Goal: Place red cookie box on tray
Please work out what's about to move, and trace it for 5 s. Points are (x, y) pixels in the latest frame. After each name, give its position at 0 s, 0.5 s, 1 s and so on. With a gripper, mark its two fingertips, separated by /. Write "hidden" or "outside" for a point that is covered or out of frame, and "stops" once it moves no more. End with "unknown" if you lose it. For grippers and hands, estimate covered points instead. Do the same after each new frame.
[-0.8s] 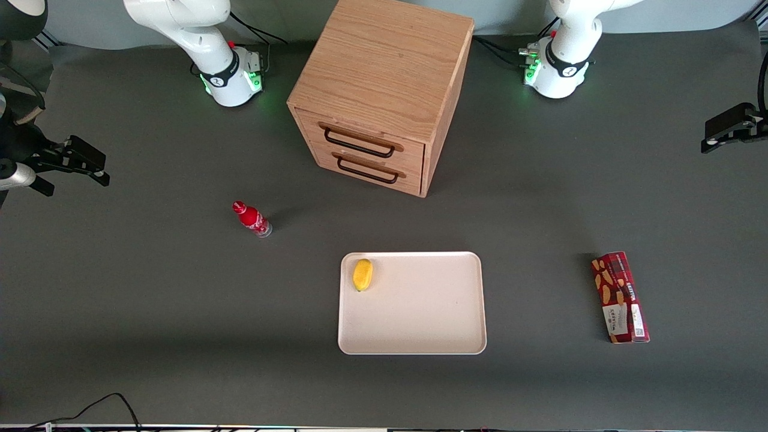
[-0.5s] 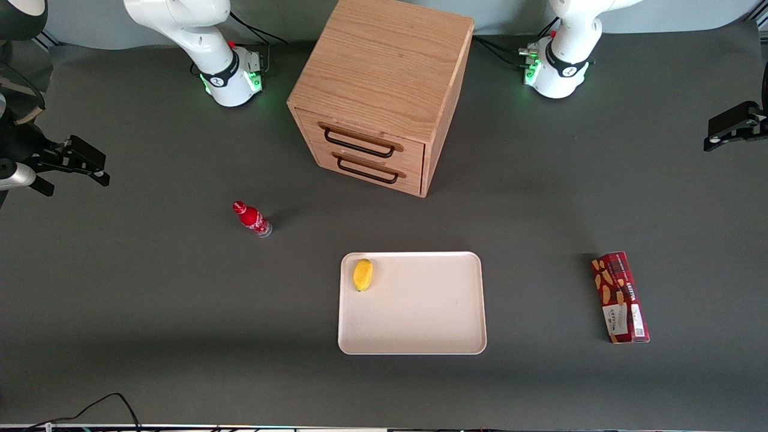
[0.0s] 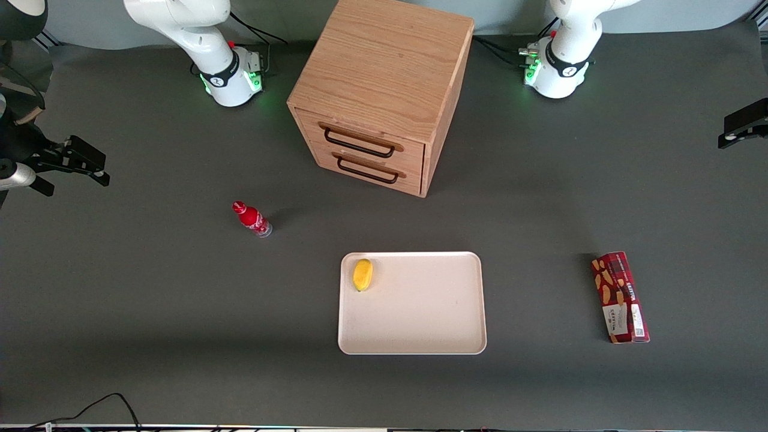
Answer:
red cookie box: (620, 298) (620, 298) (620, 298) (620, 298) (617, 299) (623, 299) (610, 296) (542, 287) (474, 279) (456, 285) (452, 294)
gripper: (721, 144)/outside (711, 183)/outside (660, 286)/(703, 285) (622, 312)/(657, 309) (610, 310)/(634, 308) (622, 321)/(629, 320) (633, 288)/(640, 287) (531, 228)/(537, 227) (463, 279)/(469, 278) (452, 309)/(457, 308) (448, 314)/(456, 314)

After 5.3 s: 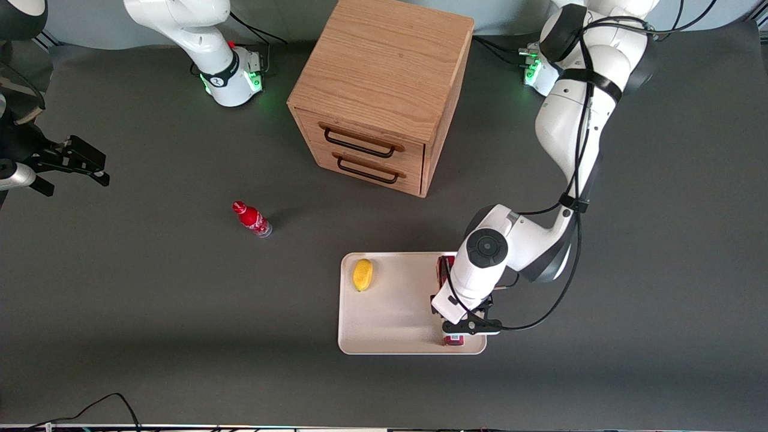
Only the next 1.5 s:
gripper: (442, 315)/(466, 314) (489, 309)/(530, 306) (612, 252)/(661, 255) (698, 177)/(757, 181)

